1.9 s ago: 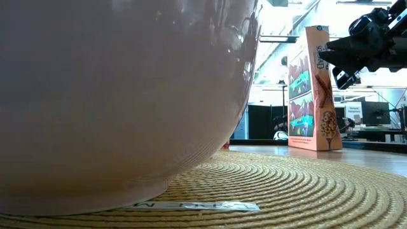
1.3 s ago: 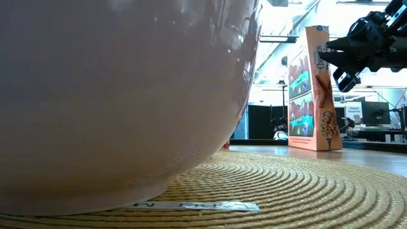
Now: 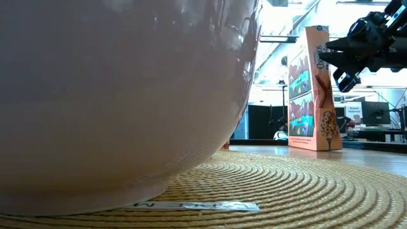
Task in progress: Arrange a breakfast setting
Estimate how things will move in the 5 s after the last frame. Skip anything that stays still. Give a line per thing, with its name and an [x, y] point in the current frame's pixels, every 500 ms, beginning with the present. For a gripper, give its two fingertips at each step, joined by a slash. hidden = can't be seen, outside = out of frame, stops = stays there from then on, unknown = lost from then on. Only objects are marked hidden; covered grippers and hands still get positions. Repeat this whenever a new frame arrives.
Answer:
robot's left gripper: [107, 46]/[104, 42] [108, 35]/[102, 27] [109, 18]/[108, 8] [123, 18]/[127, 12] [124, 35]/[132, 34] [128, 52]/[136, 51] [127, 62]/[135, 63] [123, 75]/[131, 77] [118, 80]/[126, 82] [119, 86]/[127, 87] [120, 87]/[126, 88]
robot's right gripper: [325, 47]/[320, 55] [322, 49]/[317, 57] [322, 42]/[318, 50] [327, 18]/[321, 27] [325, 15]/[320, 24] stops

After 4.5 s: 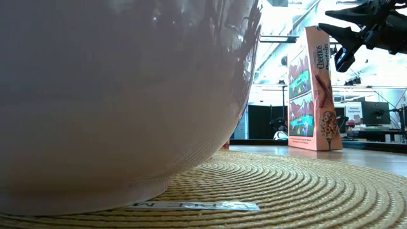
robot's left gripper: [119, 86]/[127, 87] [120, 87]/[126, 88] [122, 86]/[126, 87] [123, 77]/[126, 77] [121, 65]/[124, 65] [123, 52]/[125, 51] [140, 34]/[141, 33] [147, 18]/[147, 16] [150, 7]/[148, 6] [151, 21]/[149, 20] [145, 34]/[142, 35]
robot's right gripper: [325, 14]/[320, 23] [325, 14]/[320, 23] [325, 15]/[320, 24] [325, 17]/[319, 25] [324, 17]/[319, 26] [324, 17]/[319, 26] [324, 17]/[319, 26] [324, 17]/[319, 26] [325, 19]/[320, 27] [324, 20]/[319, 29] [324, 22]/[319, 31]

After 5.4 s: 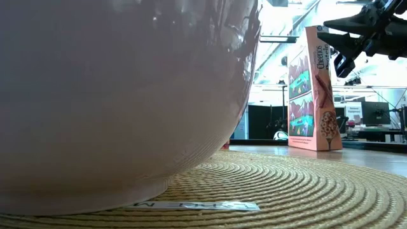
robot's left gripper: [146, 57]/[143, 60] [146, 79]/[143, 83] [147, 86]/[145, 90] [149, 93]/[146, 96] [148, 96]/[143, 101] [144, 100]/[136, 105] [139, 103]/[130, 106] [155, 75]/[152, 75] [182, 37]/[184, 34] [196, 33]/[201, 30] [194, 38]/[199, 34]
robot's right gripper: [323, 25]/[318, 33] [323, 27]/[318, 36] [323, 28]/[318, 36] [323, 28]/[318, 36] [323, 28]/[318, 36] [323, 28]/[318, 36] [323, 28]/[318, 36] [323, 28]/[318, 36] [324, 27]/[319, 34] [325, 26]/[319, 34] outside/[332, 5]

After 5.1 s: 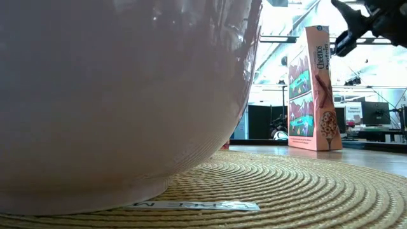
robot's left gripper: [194, 37]/[198, 34] [202, 48]/[207, 44] [205, 68]/[210, 65] [207, 84]/[212, 82] [207, 89]/[212, 87] [209, 90]/[213, 88] [210, 90]/[213, 89] [210, 91]/[212, 90] [212, 99]/[215, 98] [214, 99]/[214, 99] [215, 98]/[215, 98]

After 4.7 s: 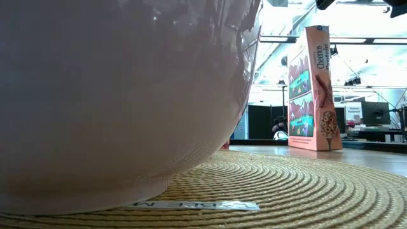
pale plastic spoon: hidden hidden hidden hidden hidden hidden [266, 21] [286, 14] [294, 10] [300, 7] [303, 6]
robot's left gripper: [214, 98]/[214, 98] [215, 98]/[215, 98] [214, 89]/[214, 89] [210, 58]/[210, 58] [212, 19]/[212, 19] outside outside outside outside outside outside
robot's right gripper: outside outside outside outside outside outside outside outside/[286, 2] outside/[277, 9] outside outside

